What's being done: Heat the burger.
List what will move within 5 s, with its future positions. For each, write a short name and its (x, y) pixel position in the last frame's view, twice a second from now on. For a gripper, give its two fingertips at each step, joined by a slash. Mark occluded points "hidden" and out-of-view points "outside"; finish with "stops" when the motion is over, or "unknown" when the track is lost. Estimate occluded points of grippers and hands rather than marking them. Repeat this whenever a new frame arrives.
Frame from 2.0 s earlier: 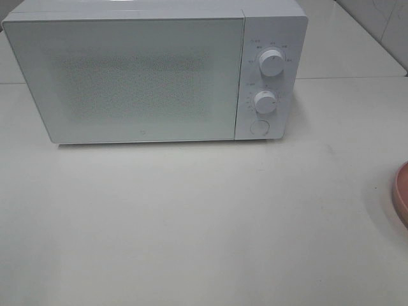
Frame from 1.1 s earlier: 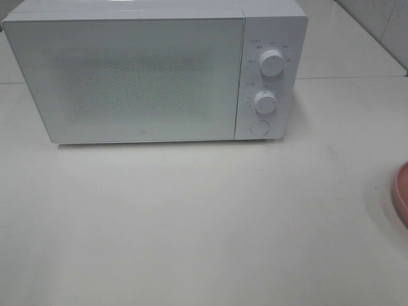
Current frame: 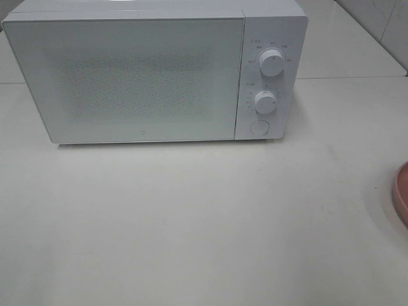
black robot gripper: outside outside outside (339, 66)/(346, 66) (315, 86)/(322, 85) (276, 112)/(282, 112) (272, 119)/(277, 120) (282, 128)/(284, 132) (277, 140)/(278, 144) (273, 140)/(274, 144) (269, 139)/(270, 143)

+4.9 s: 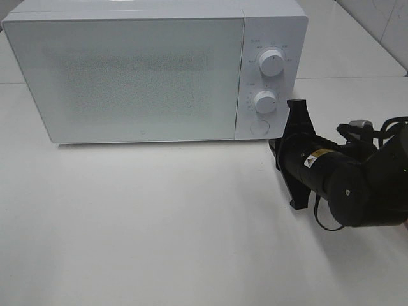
white microwave door: (131, 80) (131, 80) (131, 80) (131, 80) (131, 80) (130, 85) (127, 97) (104, 120) (84, 137) (80, 139) (80, 139)
black robot gripper: (270, 140)/(271, 144) (265, 134)/(265, 138) (259, 128)/(260, 132) (256, 125)/(256, 129) (256, 124)/(257, 128) (256, 124)/(257, 128) (256, 124)/(256, 128) (256, 123)/(256, 127) (258, 120)/(259, 125) (259, 133)/(258, 142) (254, 129)/(252, 136)

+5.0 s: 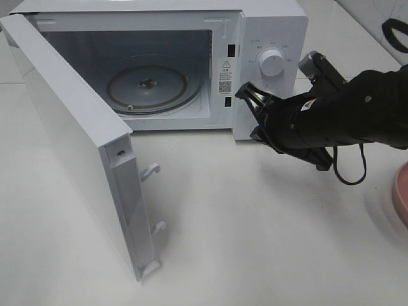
black robot gripper: (254, 129)/(252, 136) (283, 162)/(302, 159) (367, 173)/(395, 168) (383, 194)/(407, 184) (383, 209)/(407, 197) (383, 216)/(407, 202) (383, 223)/(407, 207) (391, 222)/(407, 210) (401, 219)/(407, 212) outside outside

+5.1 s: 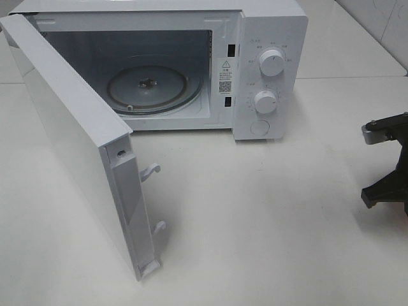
pink plate: hidden hidden hidden hidden (400, 186) (389, 184) (378, 183) (361, 181) (320, 180) (301, 176) (285, 180)
burger: hidden hidden hidden hidden hidden hidden hidden (366, 148) (310, 146) (288, 143) (271, 147)
black robot gripper: outside outside outside outside outside outside outside (395, 151)/(396, 164) (353, 145)/(354, 159) (330, 143)/(331, 156) (317, 142)/(319, 155)

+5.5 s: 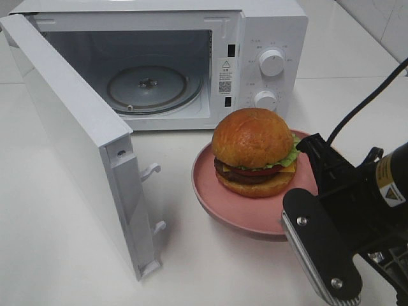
pink plate: (270, 184) (250, 167) (231, 150) (209, 137) (190, 131) (174, 115) (158, 107) (151, 99) (150, 88) (156, 86) (154, 82)
burger: (255, 152) (240, 135) (226, 118) (204, 108) (182, 104) (165, 92) (147, 87) (140, 77) (141, 64) (147, 60) (148, 58)
black robot gripper: (303, 142)/(306, 154) (291, 126)/(294, 139) (279, 111)/(282, 123) (251, 99)/(253, 111) (224, 93)/(226, 105) (202, 80)/(205, 91) (181, 75)/(183, 86) (169, 68)/(172, 78) (166, 57)/(169, 67) stops

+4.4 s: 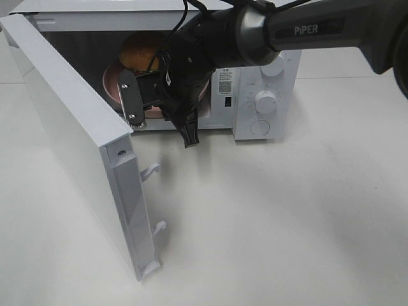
black robot gripper: (167, 54)/(170, 64) (165, 55)/(167, 64) (163, 54)/(166, 64) (163, 55)/(169, 67) (163, 59)/(173, 81) (177, 73)/(182, 101) (195, 89)/(193, 121) (224, 104)/(224, 137) (270, 115)/(287, 146) (324, 131)/(352, 144) (387, 145)/(402, 136)

